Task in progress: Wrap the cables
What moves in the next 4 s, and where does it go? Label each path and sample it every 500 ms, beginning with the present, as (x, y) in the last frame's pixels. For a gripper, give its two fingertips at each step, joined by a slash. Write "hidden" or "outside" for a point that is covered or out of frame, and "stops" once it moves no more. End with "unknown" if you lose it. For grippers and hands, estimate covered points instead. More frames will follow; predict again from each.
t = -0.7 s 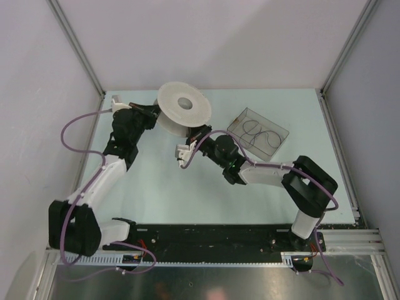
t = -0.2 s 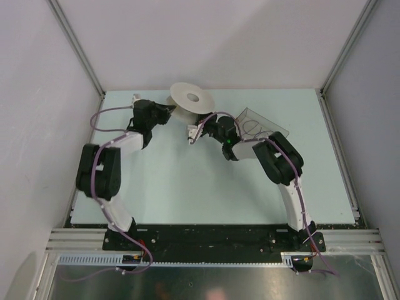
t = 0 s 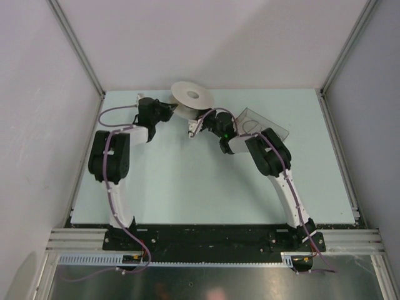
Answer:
white plastic spool: (191, 100) (188, 100) (183, 101) (177, 103) stops
robot's left gripper: (178, 106)/(178, 106) (178, 105)/(178, 105) (179, 116)/(180, 112) (172, 123)/(174, 115) (170, 127)/(172, 117) (167, 133)/(170, 122) (154, 125)/(163, 115) (146, 111)/(163, 113) (153, 127)/(173, 136)
robot's right gripper: (198, 106)/(198, 106) (197, 104)/(197, 104) (192, 102)/(192, 102) (185, 106)/(185, 105) (185, 114)/(185, 112) (182, 124)/(182, 119) (181, 120)/(184, 107) (206, 103)/(222, 84) (275, 127)/(300, 120)

